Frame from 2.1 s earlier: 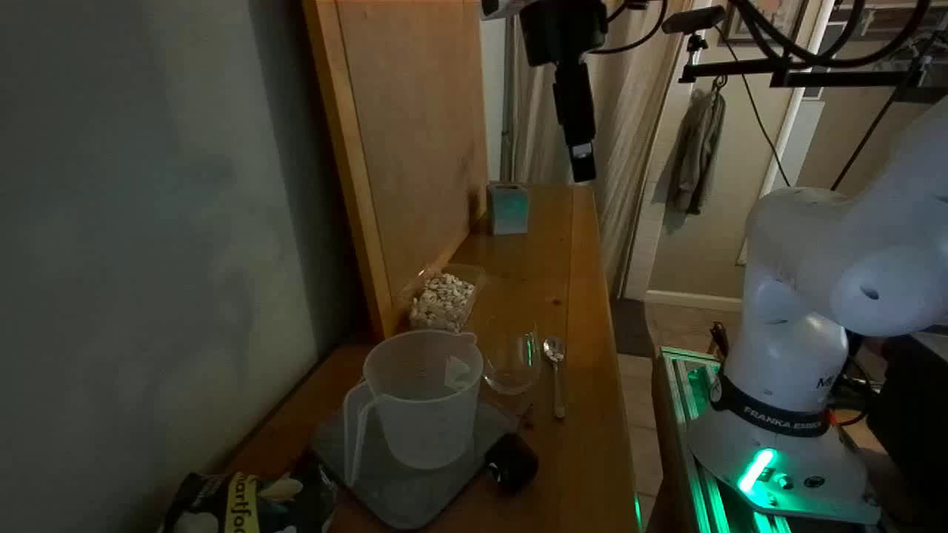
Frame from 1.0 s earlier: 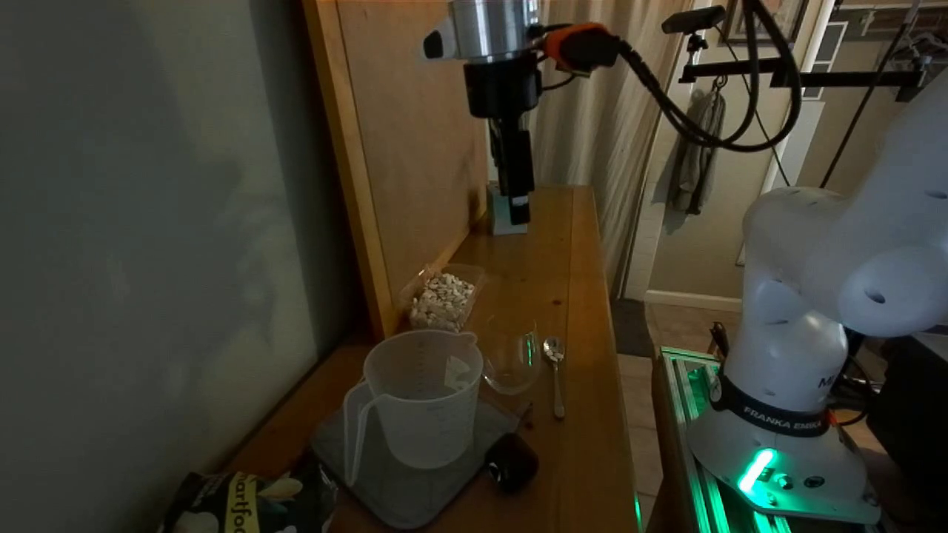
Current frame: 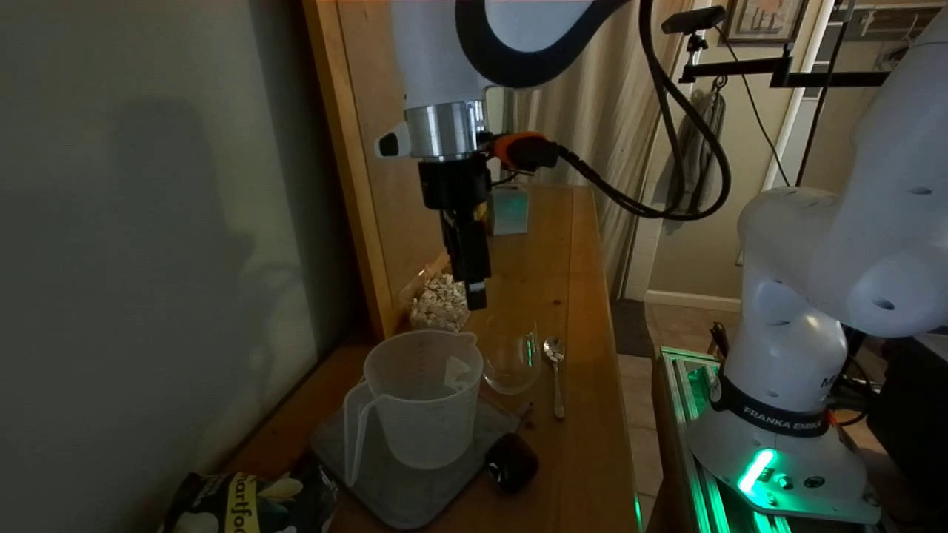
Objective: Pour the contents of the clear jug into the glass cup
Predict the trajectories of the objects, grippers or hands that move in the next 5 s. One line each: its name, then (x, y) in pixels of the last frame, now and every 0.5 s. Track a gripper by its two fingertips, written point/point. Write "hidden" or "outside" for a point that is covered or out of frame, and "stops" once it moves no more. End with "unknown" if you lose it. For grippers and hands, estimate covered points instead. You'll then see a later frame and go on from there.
gripper: (462, 279)/(476, 305) (444, 304)/(457, 335) (425, 317)/(438, 348) (406, 321)/(417, 353) (403, 321)/(413, 352) (398, 328)/(412, 359) (397, 344)/(410, 366) (388, 336)/(409, 366) (388, 352)/(400, 369) (391, 355)/(391, 356) (395, 343)/(396, 343)

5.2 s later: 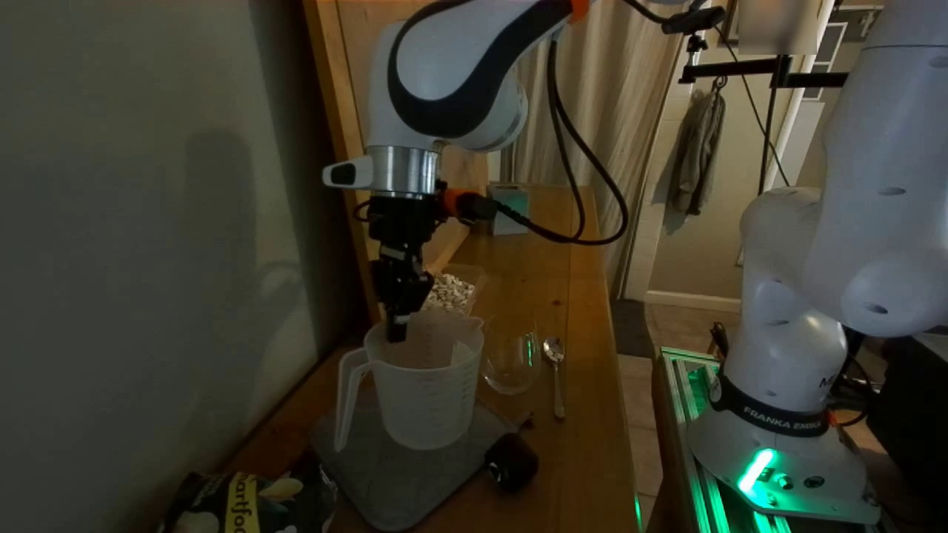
clear plastic measuring jug: (419, 378) (432, 371) (432, 367) (444, 360) (456, 352) (461, 338) (465, 324) (467, 322) (471, 312) (473, 304) (474, 293)
gripper: (397, 338)/(398, 339) (406, 331)/(407, 332) (402, 327)/(404, 327) (412, 323)/(414, 323) (420, 309)/(422, 309) (428, 294)/(430, 295) (432, 285)/(434, 285) (434, 285)/(436, 286) (434, 276)/(437, 277) (438, 270)/(440, 271) (442, 261)/(444, 261)

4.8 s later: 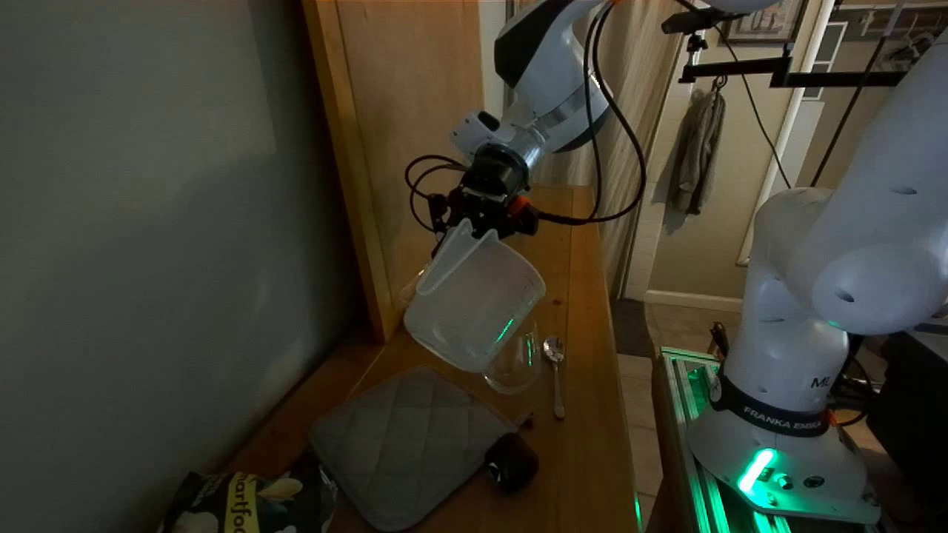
clear plastic measuring jug: (474, 299) (477, 293) (481, 289) (482, 284) (482, 280) (481, 275) (479, 267) (474, 262) (471, 260) (467, 264) (461, 273)
gripper: (441, 265)/(443, 265) (445, 260)/(447, 261) (451, 260)/(454, 260) (450, 256)/(452, 256) (449, 252)/(452, 253) (451, 247)/(454, 248) (450, 243)/(452, 244) (443, 239)/(445, 240) (441, 238)/(443, 239) (440, 239)/(442, 240) (435, 248)/(437, 249)

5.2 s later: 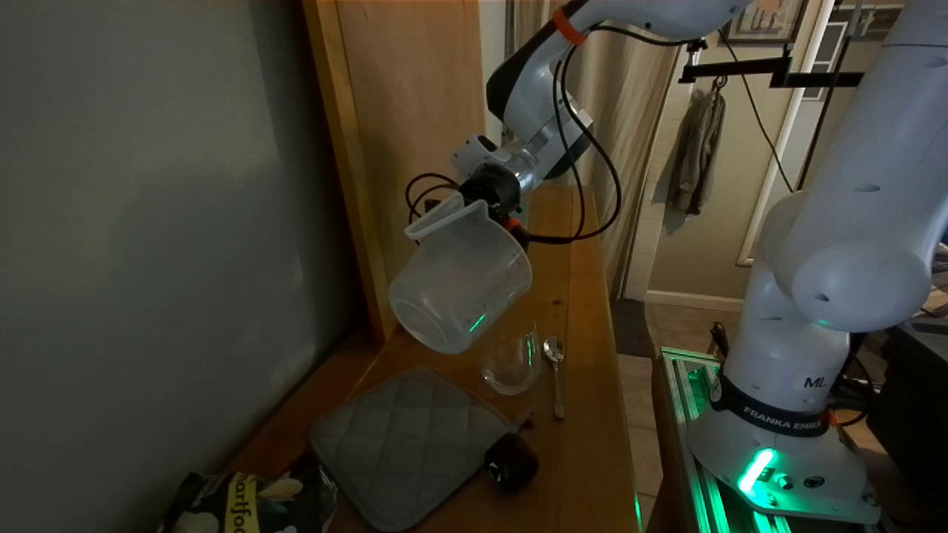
clear plastic measuring jug: (459, 277) (451, 290) (448, 313) (449, 345) (448, 358) (439, 365) (430, 376) (425, 380) (420, 383) stops
gripper: (432, 253)/(434, 254) (425, 263)/(428, 264) (421, 285)/(423, 286) (423, 312)/(425, 312) (420, 315)/(422, 316) (412, 324)/(414, 325) (402, 339)/(404, 340) (396, 338)/(407, 342) (384, 326)/(415, 338) (370, 291)/(412, 306) (395, 267)/(443, 278)

